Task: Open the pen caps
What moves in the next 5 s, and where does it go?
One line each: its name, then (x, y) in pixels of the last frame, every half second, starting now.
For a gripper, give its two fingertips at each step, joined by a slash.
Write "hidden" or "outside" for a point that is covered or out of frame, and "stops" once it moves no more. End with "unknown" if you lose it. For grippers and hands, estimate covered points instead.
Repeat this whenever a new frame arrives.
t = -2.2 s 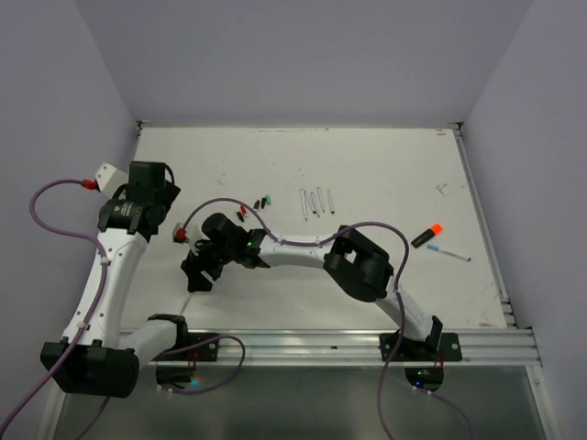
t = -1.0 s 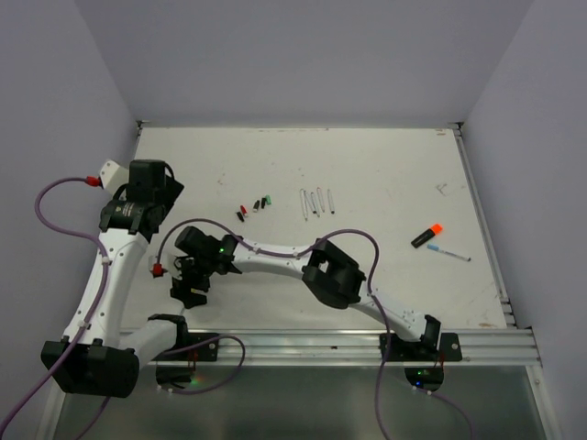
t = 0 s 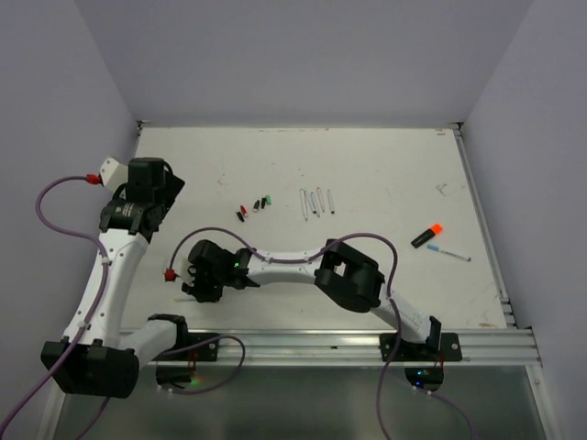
white pen body with yellow end: (187, 299) (233, 275) (264, 261) (281, 243) (282, 226) (275, 210) (274, 210) (280, 206) (284, 205) (293, 189) (317, 178)
yellow pen cap: hidden (249, 283) (278, 275) (291, 260) (291, 243) (283, 229) hidden (282, 228) (283, 227) (289, 224) hidden
robot's left gripper: (153, 213)/(172, 184) (170, 209)/(193, 186) (199, 206)/(221, 193) (236, 216)/(255, 211) (260, 234)/(273, 234) (275, 233)/(286, 233) (282, 235)/(291, 235) (287, 235)/(288, 235) (290, 235)/(290, 235) (293, 225)/(294, 225) (286, 232)/(286, 232)
robot's right gripper: (202, 300)/(203, 296) (239, 279)/(241, 276) (275, 262)/(277, 261) (288, 255)/(291, 254) (285, 233)/(287, 233) (277, 218)/(279, 219) (277, 219)/(279, 220) (279, 218)/(281, 219) (278, 223)/(279, 223) (284, 207)/(284, 207) (297, 180)/(298, 181)

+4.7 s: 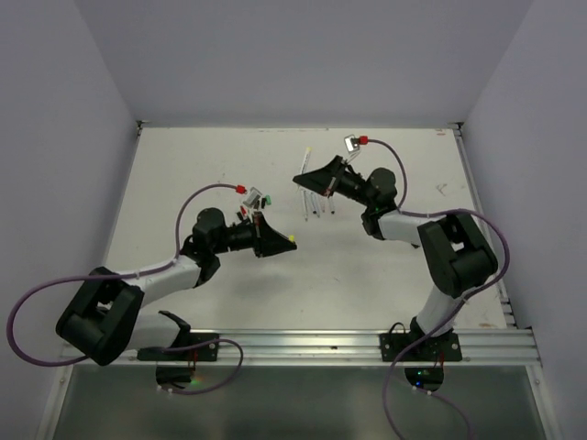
white pen body with yellow end: (304, 168) (328, 188) (345, 201) stops
yellow pen cap: (292, 241) hidden hidden hidden hidden (230, 226) hidden hidden hidden hidden hidden
robot's left gripper: (296, 244)/(296, 244) (255, 232)/(255, 232) (229, 232)/(229, 232) (226, 229)/(234, 225) (221, 228)/(238, 218) (221, 219)/(237, 210) (237, 226)/(254, 219) (240, 225)/(257, 218) stops
robot's right gripper: (293, 179)/(294, 180) (315, 183)/(318, 183) (346, 212)/(348, 213) (344, 209)/(348, 210) (339, 205)/(353, 206) (380, 175)/(398, 188) (428, 208)/(439, 221) (437, 218)/(447, 231) (435, 220)/(444, 232) (431, 224)/(439, 233) (430, 224)/(435, 230)

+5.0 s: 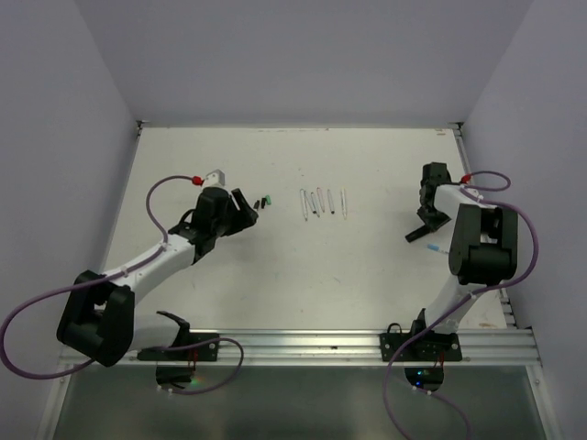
black highlighter body with orange tip: (419, 233) (393, 212) (357, 204) (326, 212) (317, 214) (312, 214) (297, 208) (292, 208) (293, 210) (290, 205) (290, 203)
robot's left gripper: (239, 221)/(256, 214) (249, 213)/(265, 210) (277, 210)/(289, 210) (303, 216)/(313, 217) (313, 213)/(321, 214) (315, 213)/(315, 213) (298, 208)/(299, 208) (296, 205)/(296, 205) (296, 207)/(296, 207) (294, 202)/(294, 202) (293, 200)/(294, 200)
robot's right gripper: (429, 224)/(434, 229) (398, 199)/(405, 203) (348, 186)/(355, 187) (320, 194)/(327, 195) (309, 198)/(316, 198) (307, 197)/(315, 197) (310, 190)/(331, 191) (294, 212)/(302, 209) (292, 211)/(296, 209) (292, 211)/(296, 209) (289, 215)/(292, 214)

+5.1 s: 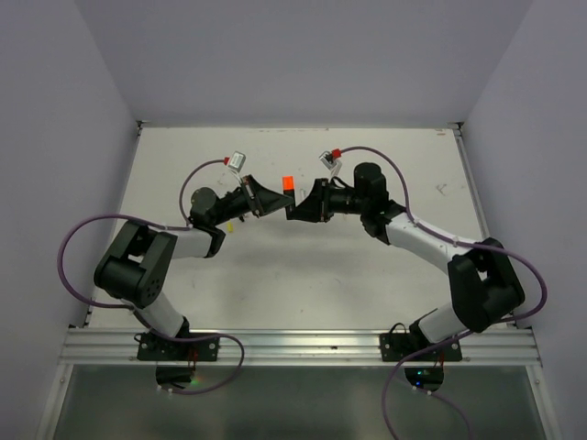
black highlighter body with orange tip: (290, 203) (288, 203) (287, 211) (287, 218) (285, 218) (281, 220) (279, 222) (278, 216) (286, 225) (329, 206) (353, 204)
orange highlighter cap: (288, 182) (286, 183) (286, 191) (285, 199) (283, 198) (279, 201) (278, 203) (277, 196) (257, 180) (236, 207) hidden
robot's left gripper: (293, 199)/(294, 199) (291, 197)/(292, 197) (288, 191)/(291, 193) (289, 192)/(290, 192) (286, 190)/(286, 190) (284, 191)/(285, 192) (284, 195)/(286, 195) (285, 185)/(286, 185) (253, 161)/(255, 160) (234, 187)/(237, 186) (222, 223)/(225, 221)
robot's right gripper: (288, 215)/(291, 214) (284, 217)/(285, 217) (286, 228)/(287, 228) (286, 231)/(287, 230) (281, 226)/(283, 224) (277, 223)/(278, 223) (275, 226)/(276, 226) (274, 220)/(275, 219) (275, 249)/(277, 248) (319, 220)/(321, 220) (353, 207)/(356, 207)

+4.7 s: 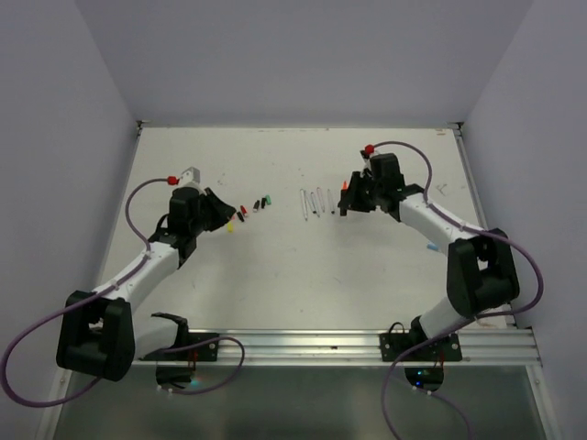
black highlighter body with orange tip: (344, 200) (358, 206) stops
orange highlighter cap: (229, 216) hidden hidden (233, 235) stops
white pen with blue cap: (449, 253) hidden hidden (449, 253) (449, 253) (449, 253) (449, 253) (449, 253) (438, 242) (398, 211) (336, 197)
robot's left gripper: (230, 210)/(233, 209) (220, 227)/(223, 225) (222, 232)/(226, 230) (219, 232)/(231, 225) (214, 230)/(234, 219) (212, 228)/(233, 217) (213, 231)/(234, 220) (214, 232)/(234, 221) (213, 231)/(233, 220) (230, 219)/(245, 212) (280, 219)/(290, 219)
robot's right gripper: (339, 205)/(342, 206) (357, 212)/(360, 212) (356, 209)/(360, 210) (350, 208)/(362, 210) (365, 177)/(393, 188) (432, 217)/(447, 240) (446, 235)/(453, 257) (449, 247)/(452, 265) (449, 247)/(449, 248) (398, 208)/(399, 209) (328, 197)/(329, 197)

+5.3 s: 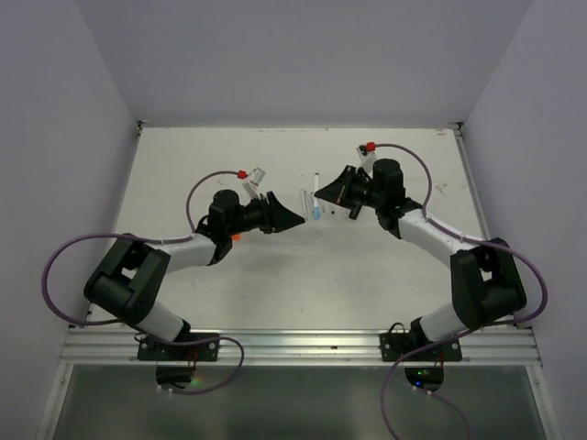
white pen with blue cap: (316, 196) (311, 196) (313, 196) (314, 196) (306, 198) (299, 195) (288, 191) (285, 190) (293, 179) (288, 185) (282, 189)
robot's left gripper: (296, 219)/(304, 219) (312, 214)/(318, 214) (315, 215)/(315, 215) (317, 217)/(317, 218) (308, 223)/(308, 223) (298, 218)/(298, 218) (282, 213)/(282, 213) (282, 217)/(282, 217) (285, 229)/(293, 234) (276, 211)/(288, 215) (277, 208)/(288, 212)
robot's right gripper: (317, 194)/(317, 194) (311, 195)/(311, 195) (306, 193)/(310, 194) (304, 201)/(305, 202) (296, 204)/(298, 204) (290, 199)/(291, 199) (277, 193)/(279, 193) (273, 198)/(274, 198) (282, 183)/(284, 183) (276, 192)/(277, 192) (270, 194)/(271, 193)

